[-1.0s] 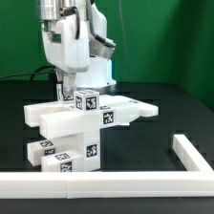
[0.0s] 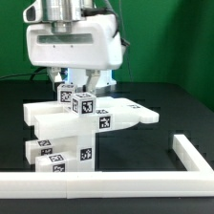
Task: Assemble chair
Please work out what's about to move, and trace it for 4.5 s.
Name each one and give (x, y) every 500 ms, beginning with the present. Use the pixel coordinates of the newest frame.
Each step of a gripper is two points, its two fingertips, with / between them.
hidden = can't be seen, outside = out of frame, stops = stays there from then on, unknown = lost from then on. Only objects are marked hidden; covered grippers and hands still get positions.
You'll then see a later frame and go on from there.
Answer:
white chair assembly: (83, 128) (83, 128) (81, 127) (81, 129) (79, 130) (78, 130) (78, 130) (77, 130) (65, 130) (61, 130)
white cube nut: (84, 104) (84, 104) (82, 104) (77, 106) (70, 108) (69, 108) (69, 108) (68, 108) (48, 106) (40, 105)
gripper: (61, 92)/(88, 95) (46, 91)/(79, 92) (56, 92)/(70, 93) (63, 92)/(68, 94) (64, 91)/(67, 95) (55, 91)/(85, 95) (47, 94)/(85, 94) (58, 94)/(75, 95) (59, 94)/(73, 95) (56, 93)/(76, 95)

